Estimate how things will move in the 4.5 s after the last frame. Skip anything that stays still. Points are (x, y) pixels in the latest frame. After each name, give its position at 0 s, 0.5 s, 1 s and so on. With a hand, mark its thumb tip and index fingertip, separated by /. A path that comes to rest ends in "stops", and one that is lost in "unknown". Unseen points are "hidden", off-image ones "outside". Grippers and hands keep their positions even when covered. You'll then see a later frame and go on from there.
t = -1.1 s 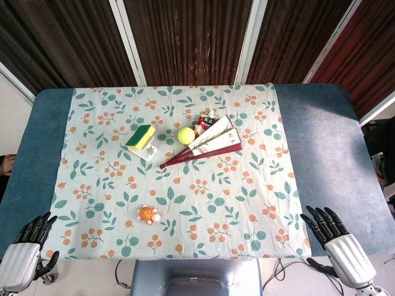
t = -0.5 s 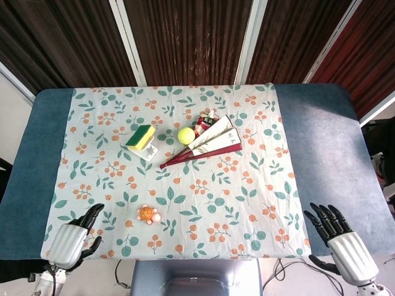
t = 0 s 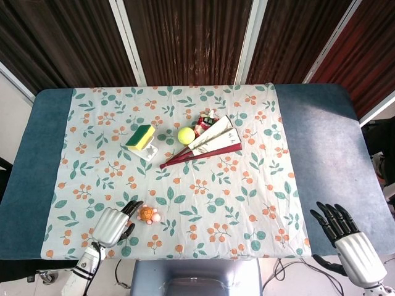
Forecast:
left robot hand: (133, 224)/(143, 202) (146, 222)/(154, 207) (148, 218)/(152, 206) (148, 218)/(152, 207) (148, 221)/(155, 205) (146, 223)/(155, 205) (146, 222)/(152, 207) (146, 221)/(153, 203) (128, 228)/(138, 201) (102, 237)/(109, 205)

